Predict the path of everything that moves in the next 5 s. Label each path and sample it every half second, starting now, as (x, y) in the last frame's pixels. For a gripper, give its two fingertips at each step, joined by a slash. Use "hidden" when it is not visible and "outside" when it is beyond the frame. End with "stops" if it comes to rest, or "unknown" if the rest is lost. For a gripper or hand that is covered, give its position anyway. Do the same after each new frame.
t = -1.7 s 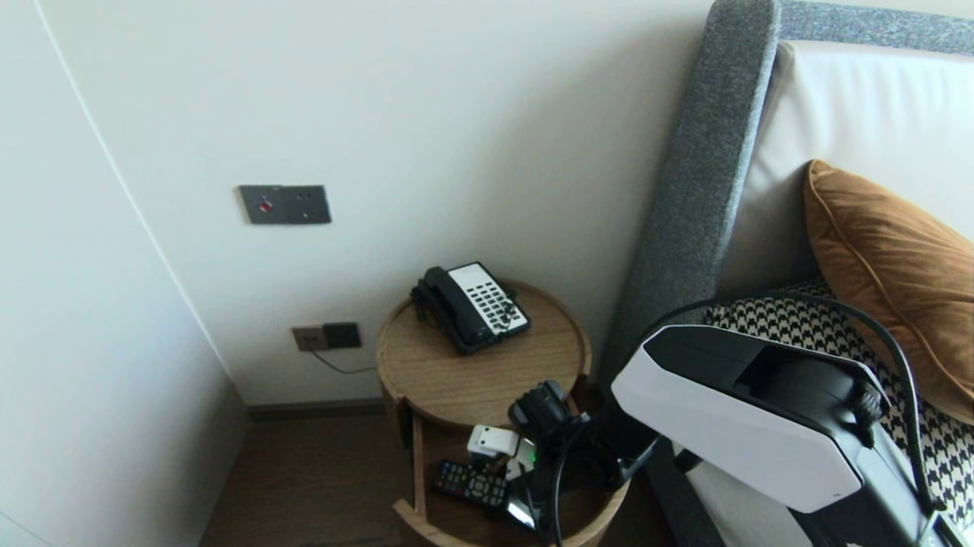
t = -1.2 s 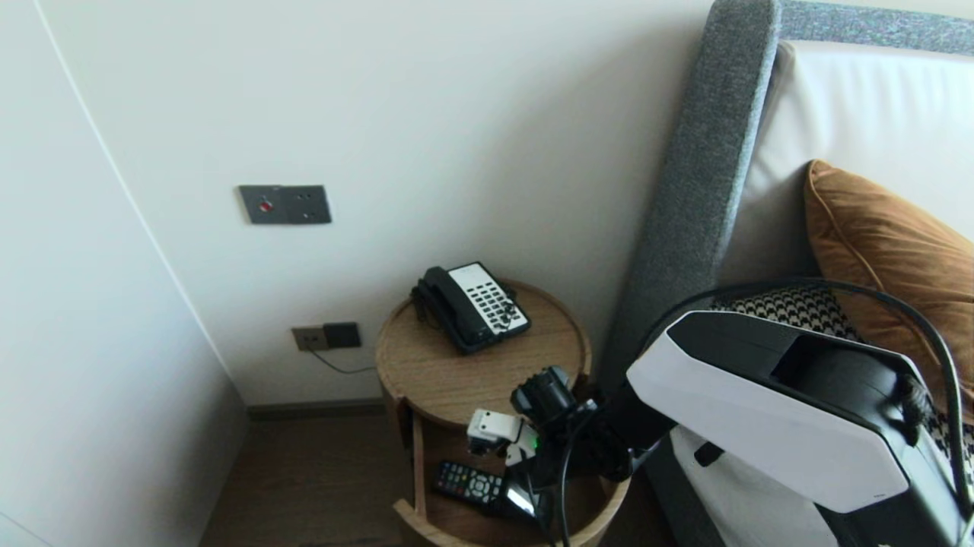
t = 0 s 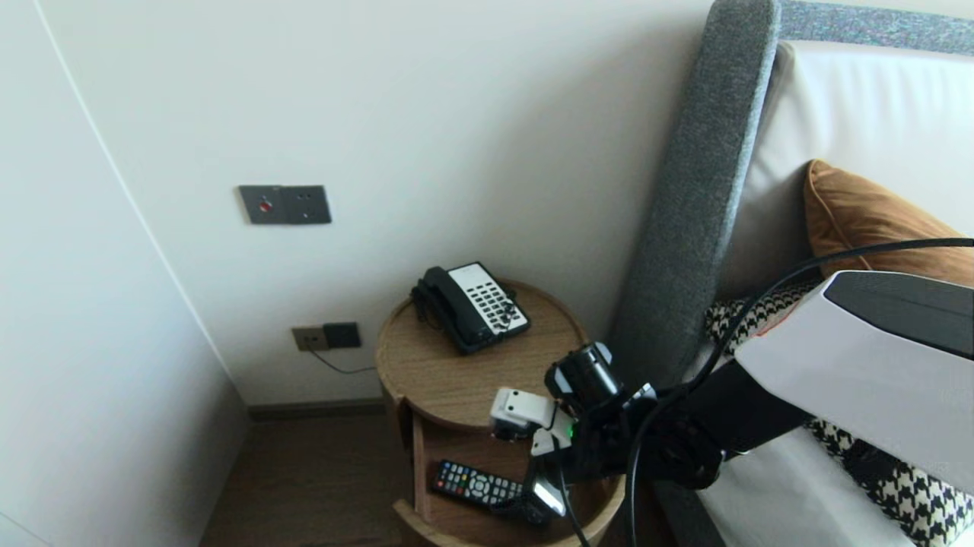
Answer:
robot's right gripper: (499, 508)/(521, 436) (484, 476)/(516, 411) (496, 433)/(506, 417) (562, 418)/(563, 417) (618, 460)/(620, 459) (643, 504)/(645, 504) (647, 531)/(649, 530) (632, 525)/(634, 524) (631, 529)/(633, 529) (623, 531)/(624, 531) (603, 508)/(605, 507)

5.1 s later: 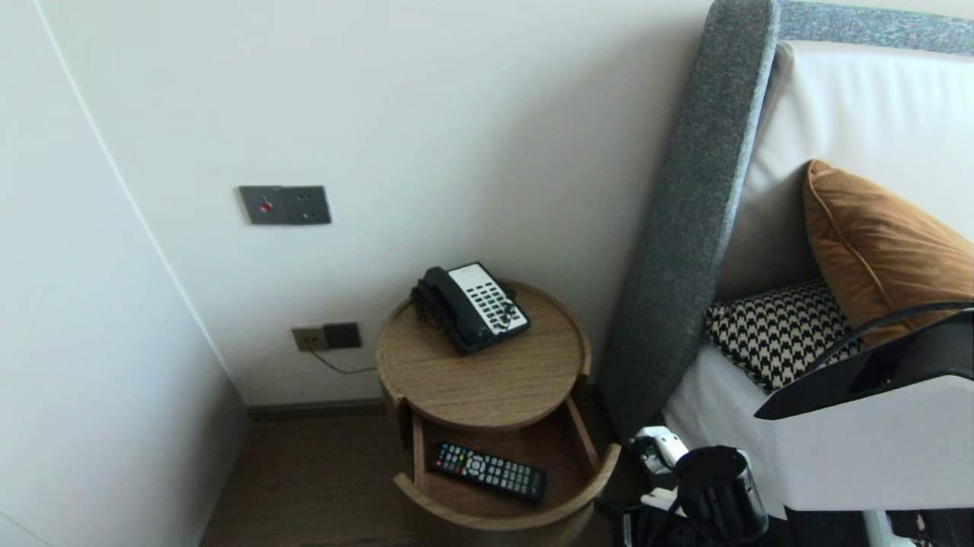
curved wooden drawer: (499, 469) (493, 443) (488, 418) (486, 408) stops
black remote control: (489, 473) (484, 446) (481, 422) hidden hidden hidden hidden hidden hidden hidden hidden
robot's right gripper: (600, 502)/(602, 501) (580, 465)/(582, 465) (570, 434)/(572, 434) (567, 416)/(569, 416) (568, 409)/(570, 409) (600, 411)/(601, 411) (680, 415)/(683, 415) (839, 517)/(841, 517) outside outside outside

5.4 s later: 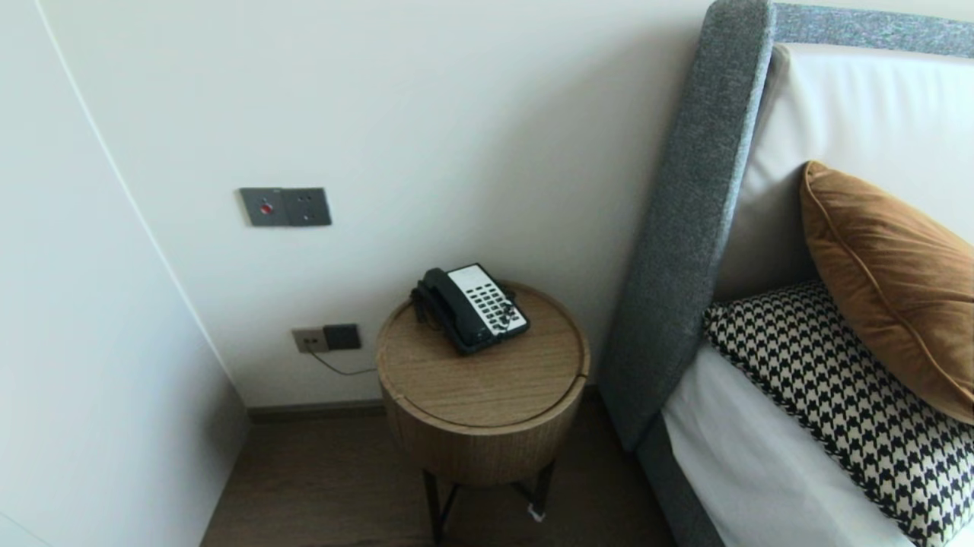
robot's left gripper: outside outside outside outside outside outside outside outside outside (233, 383)/(235, 383) (354, 412)/(356, 412)

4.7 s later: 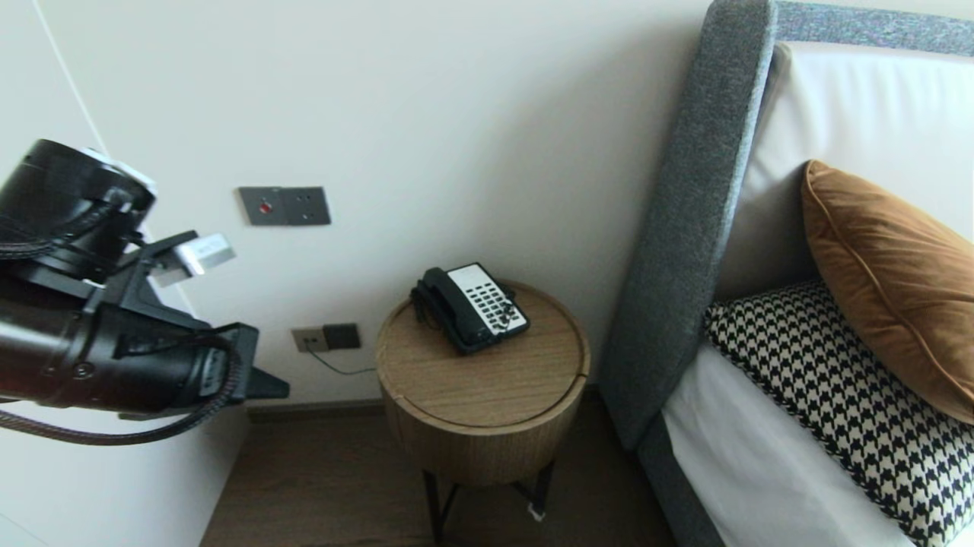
curved wooden drawer: (485, 406) (485, 406) (485, 406) (485, 406) (485, 406) (485, 406) (485, 406) (488, 419) (494, 444) (500, 469) (505, 492)
black remote control: hidden hidden hidden hidden hidden hidden hidden (479, 425) (483, 445) (488, 471) (492, 498)
robot's left gripper: (286, 390)/(288, 389) (383, 423)/(385, 423) (426, 429)/(427, 429) (434, 411)/(435, 411) (443, 400)/(445, 400) (449, 412)/(450, 412) (448, 420)/(449, 420) (448, 435)/(450, 435) (445, 466)/(446, 466) (453, 501)/(454, 502) (456, 536)/(457, 536)

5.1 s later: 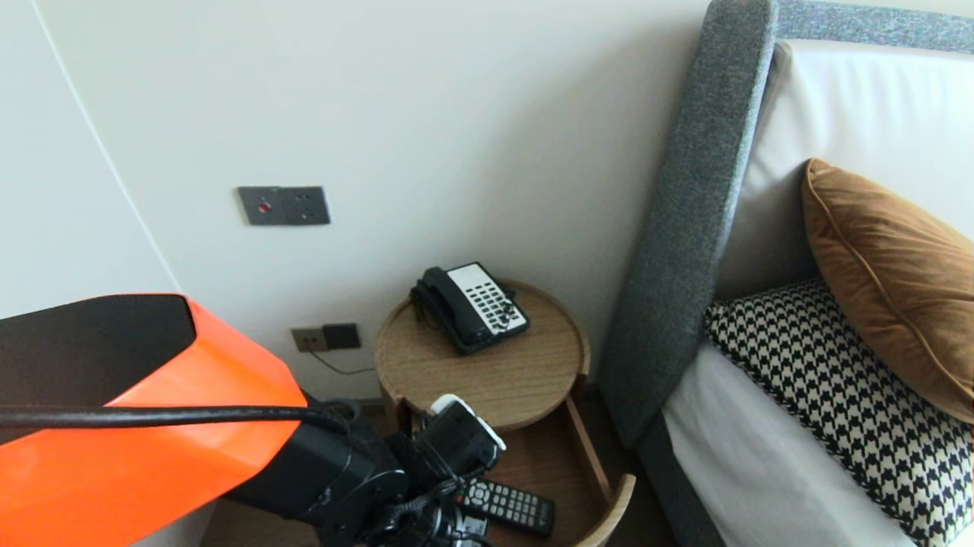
robot's left gripper: (455, 540)/(456, 541) (464, 526)/(465, 527) (474, 466)/(475, 467) (457, 477)/(458, 478) (470, 491)/(471, 492) (482, 475)/(499, 516) (489, 470)/(511, 527) (496, 471)/(518, 536) (499, 474)/(522, 543) (495, 468)/(517, 537) (492, 468)/(512, 539)

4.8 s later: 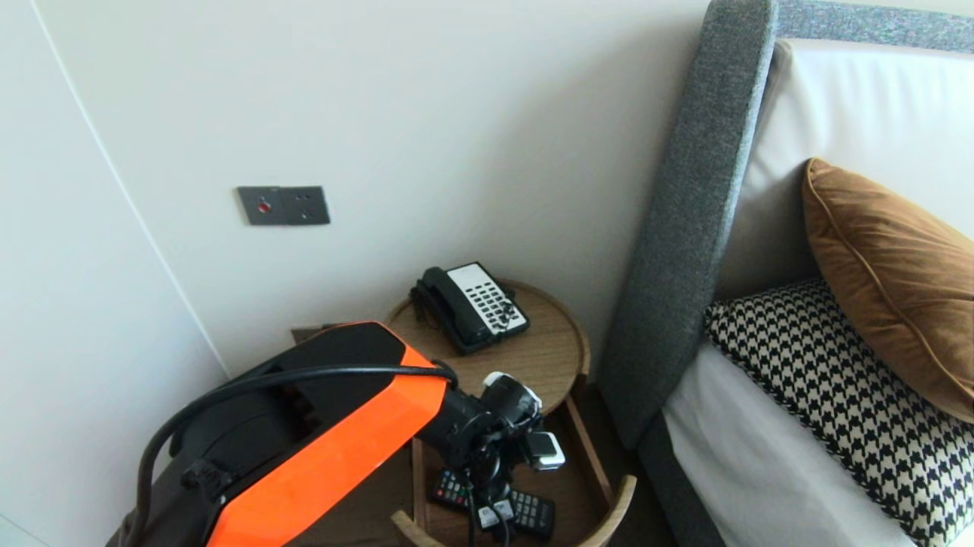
robot's left gripper: (493, 465)/(514, 535) (490, 470)/(510, 542) (489, 471)/(506, 536) (495, 493)/(500, 511) (494, 509)/(495, 510) (514, 511)/(514, 512) (515, 488)/(518, 495) (506, 471)/(524, 518) (514, 471)/(540, 532) (516, 473)/(546, 537) (511, 475)/(540, 541)

